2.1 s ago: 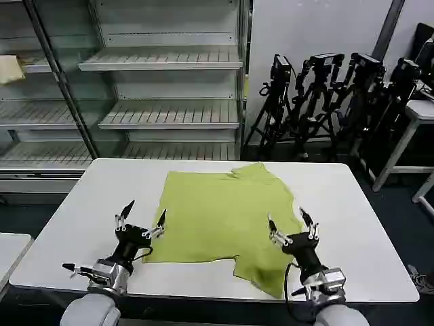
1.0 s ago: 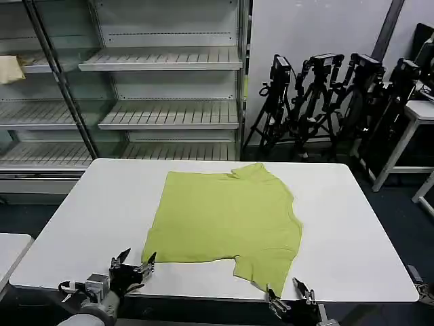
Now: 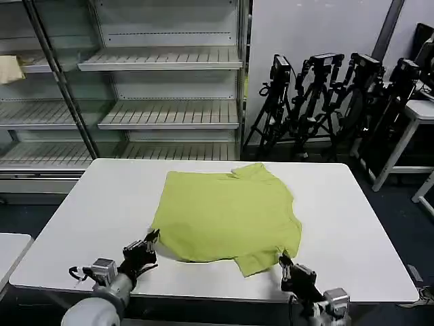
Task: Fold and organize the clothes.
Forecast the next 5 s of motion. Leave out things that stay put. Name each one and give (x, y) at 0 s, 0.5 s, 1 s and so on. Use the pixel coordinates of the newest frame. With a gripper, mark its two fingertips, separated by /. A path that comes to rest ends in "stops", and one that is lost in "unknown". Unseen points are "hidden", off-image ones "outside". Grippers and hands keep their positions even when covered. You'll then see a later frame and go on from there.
lime green T-shirt: (229, 217) (229, 207) (229, 202) (229, 202) (229, 203) (229, 204) (228, 210) (225, 227) (224, 240) stops
robot's left gripper: (158, 223)/(158, 223) (161, 202)/(161, 202) (153, 200)/(172, 199) (148, 201)/(169, 201) (161, 213)/(162, 213) (160, 219)/(161, 219) (158, 230)/(158, 230) (139, 250)/(155, 253) (130, 249)/(157, 256) (143, 218)/(168, 226) (151, 195)/(172, 200)
robot's right gripper: (278, 244)/(278, 244) (276, 211)/(276, 211) (261, 202)/(280, 198) (267, 204)/(289, 199) (287, 224)/(287, 224) (289, 230)/(289, 230) (287, 235)/(287, 235) (282, 259)/(298, 255) (284, 261)/(311, 254) (275, 217)/(299, 213) (258, 190)/(279, 187)

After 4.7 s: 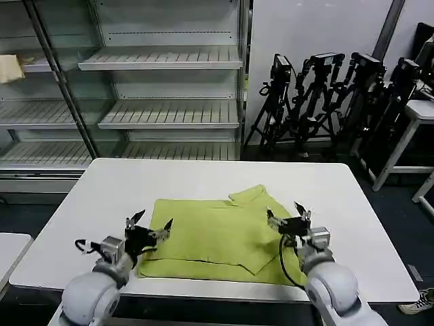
lime green T-shirt: (224, 240) (224, 240) (224, 240) (224, 240) (222, 239) (222, 240) (221, 245) (221, 250) stops
robot's left gripper: (148, 207)/(171, 214) (151, 192)/(171, 197) (147, 194)/(167, 197) (159, 199)/(159, 199) (162, 200)/(163, 200) (159, 201)/(159, 201) (164, 215)/(164, 215) (161, 226)/(161, 226) (157, 229)/(158, 229) (143, 228)/(167, 234) (139, 237)/(164, 237)
robot's right gripper: (267, 203)/(289, 199) (256, 185)/(276, 183) (250, 187)/(269, 185) (258, 187)/(258, 187) (258, 188)/(258, 188) (265, 186)/(265, 186) (271, 205)/(271, 205) (275, 219)/(275, 219) (277, 223)/(277, 223) (266, 228)/(289, 224) (276, 226)/(300, 221)

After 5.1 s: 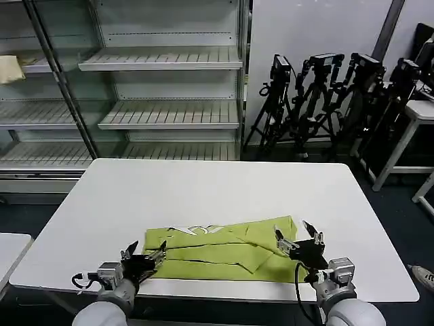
lime green T-shirt: (222, 253) (222, 253) (222, 253) (187, 250) (164, 249) (182, 249) (192, 250) stops
robot's left gripper: (139, 240)/(164, 239) (154, 246)/(155, 246) (155, 247)/(156, 247) (125, 239)/(126, 239) (93, 218)/(93, 218) (156, 220)/(157, 221) (201, 227)/(201, 227) (199, 221)/(223, 229) (193, 211)/(218, 216) (154, 226)/(179, 228) (161, 238)/(161, 238)
robot's right gripper: (276, 226)/(301, 221) (277, 225)/(303, 221) (278, 225)/(303, 221) (279, 223)/(304, 218) (281, 223)/(306, 219) (287, 222)/(314, 218) (293, 221)/(320, 217) (293, 220)/(320, 217) stops

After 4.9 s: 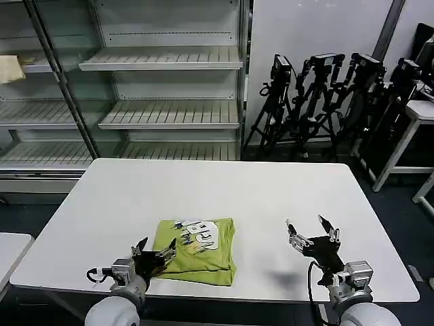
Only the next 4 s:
lime green T-shirt: (193, 251) (191, 251) (186, 251) (112, 245) (81, 243) (180, 250) (207, 250) (229, 250) (229, 250)
robot's left gripper: (159, 235)/(164, 235) (159, 241)/(160, 241) (158, 240)/(159, 240) (89, 226)/(89, 226) (79, 204)/(79, 205) (210, 235)/(210, 236) (252, 228)/(253, 229) (254, 214)/(276, 233) (188, 192)/(212, 203)
robot's right gripper: (290, 219)/(316, 216) (288, 220)/(315, 216) (288, 219)/(315, 215) (285, 217)/(311, 213) (282, 220)/(308, 215) (291, 216)/(318, 211) (304, 199)/(332, 195) (313, 184)/(342, 180) (314, 181)/(342, 176)

